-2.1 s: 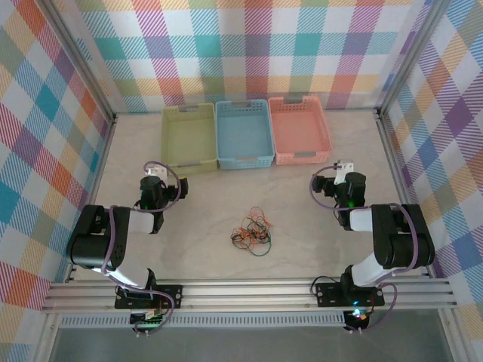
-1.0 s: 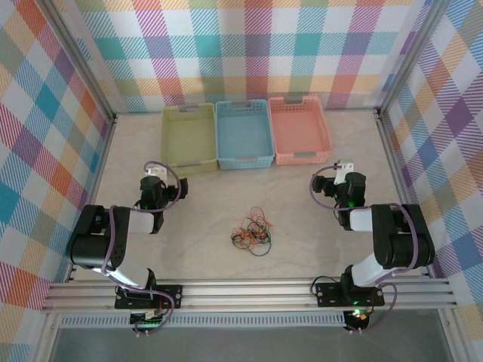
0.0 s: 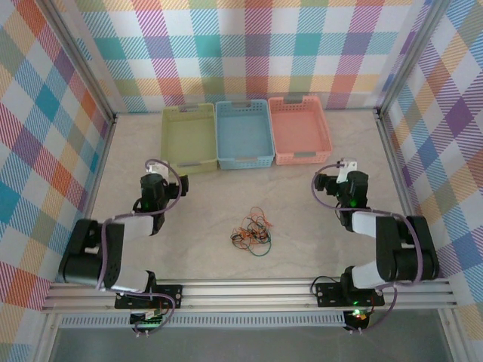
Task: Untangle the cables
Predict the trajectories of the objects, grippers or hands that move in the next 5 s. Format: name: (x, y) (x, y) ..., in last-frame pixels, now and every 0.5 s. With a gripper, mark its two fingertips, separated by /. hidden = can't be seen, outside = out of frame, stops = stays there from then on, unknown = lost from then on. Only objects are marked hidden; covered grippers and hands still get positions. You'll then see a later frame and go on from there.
robot's left gripper: (156, 176)/(182, 175) (149, 167)/(174, 157) (180, 183)/(198, 171) (190, 193)/(209, 184) (191, 193)/(210, 185) (194, 194)/(213, 187) (218, 202)/(230, 202) (235, 205)/(248, 209) (234, 198)/(246, 201) (238, 203)/(249, 205) (233, 205)/(247, 209)
robot's right gripper: (320, 172)/(346, 172) (324, 163)/(349, 165) (284, 167)/(298, 158) (257, 223)/(261, 212) (256, 219)/(257, 214) (255, 211)/(255, 211) (253, 203)/(254, 203) (254, 200)/(254, 200) stops

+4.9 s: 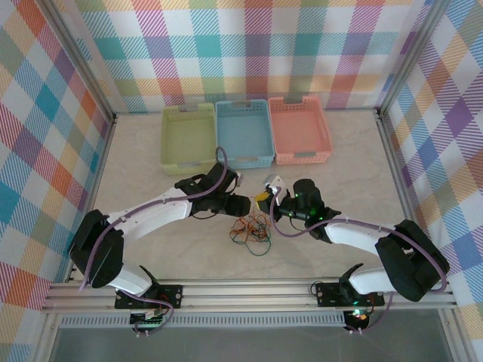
orange cable: (251, 219) (251, 219) (251, 218) (251, 215) (254, 211) (260, 206) (270, 200) (276, 201) (277, 205) stops
robot's left gripper: (232, 205)/(247, 208) (236, 192)/(249, 203) (242, 194)/(252, 205) (239, 189)/(249, 197) (236, 188)/(243, 192) (235, 187)/(241, 191) (234, 188)/(240, 191) (233, 189)/(239, 192) (232, 186)/(242, 192) (251, 189)/(261, 200) (280, 199)/(284, 214)
robot's right gripper: (255, 199)/(255, 199) (255, 198)/(255, 198) (255, 198)/(255, 198) (256, 200)/(256, 199) (261, 202)/(261, 201) (279, 192)/(280, 192) (297, 184)/(298, 183) (312, 180)/(313, 180) (294, 187)/(294, 187) (290, 185)/(291, 185) (293, 184)/(293, 183)

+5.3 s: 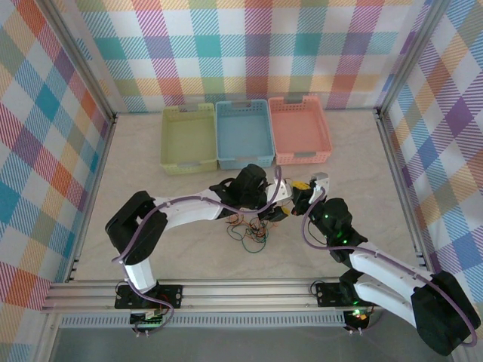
orange cable: (275, 206) (277, 205) (279, 201) (284, 197) (286, 196) (288, 193) (290, 191) (291, 188) (289, 185) (290, 183) (295, 178)
orange cable: (249, 222) (249, 222) (250, 222) (251, 222) (251, 222) (252, 222) (254, 220) (256, 219) stops
green cable: (251, 235) (251, 235) (251, 235) (251, 235) (251, 235) (253, 233) (257, 231) (260, 229) (263, 226) (265, 223) (266, 222)
robot's left gripper: (285, 199)/(289, 212) (289, 203)/(290, 208) (287, 206)/(288, 208) (283, 209)/(283, 210) (282, 205)/(282, 206) (284, 202)/(284, 203) (279, 203)/(281, 207) (279, 202)/(280, 207) (278, 197)/(281, 203) stops
robot's right gripper: (293, 183)/(293, 183) (294, 183)/(294, 183) (297, 181)/(298, 181) (308, 178)/(308, 178) (313, 180)/(313, 180) (313, 175)/(314, 175) (320, 169)/(321, 169) (315, 169)/(316, 169) (311, 165)/(311, 165) (309, 162)/(309, 163) (322, 156)/(322, 156)

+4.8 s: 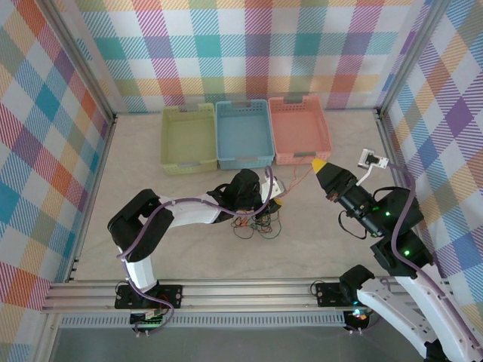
orange cable: (291, 182) (302, 173) (312, 164) (330, 154) (353, 145) (359, 143) (321, 145) (317, 152) (284, 123) (256, 85) (242, 93)
robot's left gripper: (278, 197)/(280, 202) (277, 196)/(279, 202) (276, 195)/(279, 201) (274, 195)/(277, 201) (273, 197)/(276, 202) (272, 198)/(274, 203) (267, 195)/(272, 202) (249, 178)/(261, 189) (202, 166)/(219, 167) (194, 172)/(209, 170) (195, 173)/(210, 172)
robot's right gripper: (314, 160)/(314, 160) (341, 147)/(341, 147) (355, 136)/(355, 136) (368, 119)/(369, 119) (389, 107)/(390, 107) (404, 95)/(405, 95) (356, 113)/(356, 113) (337, 110)/(338, 110) (302, 82)/(303, 82) (270, 15)/(270, 15) (251, 62)/(251, 61)

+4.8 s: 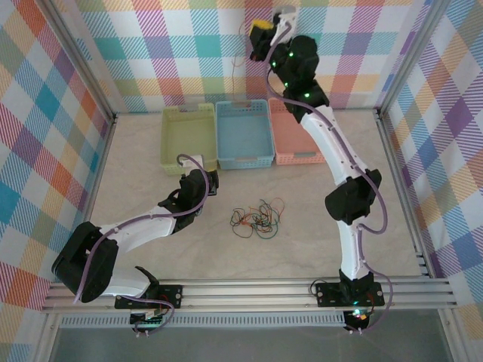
orange cable: (239, 66) (246, 127) (248, 135) (250, 140) stops
orange cable: (263, 216) (263, 216) (263, 216) (263, 216) (263, 216) (263, 216) (263, 216) (263, 210) (266, 206) stops
green cable: (266, 222) (266, 222) (266, 222) (266, 222) (266, 222) (265, 222) (265, 222) (264, 216) (265, 212) stops
robot's left gripper: (195, 172)/(210, 171) (197, 174)/(212, 172) (209, 177)/(224, 178) (218, 177)/(233, 178) (212, 178)/(227, 179) (211, 178)/(225, 178) (218, 180)/(232, 183) (236, 186)/(249, 192) (246, 193)/(258, 201) (249, 195)/(262, 201) (250, 196)/(263, 198)
robot's right gripper: (253, 23)/(254, 23) (252, 109)/(261, 108) (265, 126)/(276, 122) (255, 188)/(261, 184) (243, 206)/(250, 201) (246, 210)/(250, 207) (252, 206)/(252, 205) (261, 191)/(262, 190) (267, 184)/(267, 184) stops

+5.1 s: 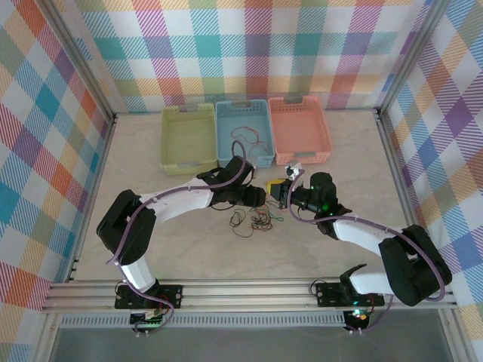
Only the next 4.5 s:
orange cable: (267, 205) (269, 204) (269, 198) (271, 198) (271, 198) (271, 198) (270, 196) (270, 188) (276, 183) (279, 185)
green cable: (266, 211) (267, 210) (263, 207) (263, 206) (265, 206) (266, 205) (264, 205) (256, 201) (245, 198) (228, 197)
black cable: (251, 222) (251, 222) (251, 225) (251, 225) (251, 225) (251, 225) (251, 225) (249, 223) (246, 220) (239, 216)
robot's left gripper: (250, 198)/(262, 199) (249, 206)/(257, 206) (249, 211)/(258, 212) (253, 207)/(265, 205) (259, 209)/(271, 207) (265, 205)/(279, 203) (263, 208)/(272, 208) (253, 207)/(260, 207) (235, 207)/(239, 206) (214, 206)/(216, 205)
robot's right gripper: (268, 184)/(268, 184) (271, 181)/(272, 181) (275, 179)/(275, 179) (274, 179)/(275, 179) (274, 180)/(275, 179) (274, 180)/(274, 180) (275, 179)/(275, 179) (287, 177)/(287, 177) (308, 172)/(308, 172) (331, 174)/(332, 175)

